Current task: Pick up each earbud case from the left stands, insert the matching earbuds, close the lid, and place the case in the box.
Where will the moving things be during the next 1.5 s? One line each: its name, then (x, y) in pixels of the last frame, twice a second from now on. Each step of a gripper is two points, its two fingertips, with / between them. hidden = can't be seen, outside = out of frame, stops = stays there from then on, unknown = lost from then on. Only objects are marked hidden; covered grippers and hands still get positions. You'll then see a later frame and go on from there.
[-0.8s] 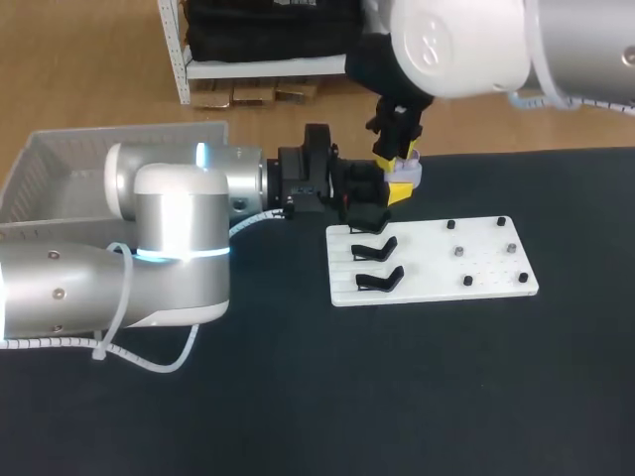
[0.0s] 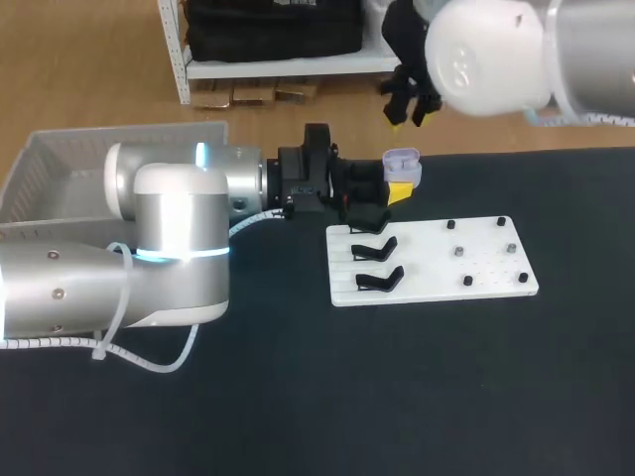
lavender earbud case: (402, 171) (403, 173) (394, 168) (324, 148)
robot's left gripper: (407, 176)/(410, 186) (408, 177)/(411, 187) (407, 176)/(410, 186) (336, 152)/(338, 163)
robot's right gripper: (398, 131)/(417, 125) (401, 151)/(421, 145) (411, 128)/(444, 126) (417, 124)/(474, 133)

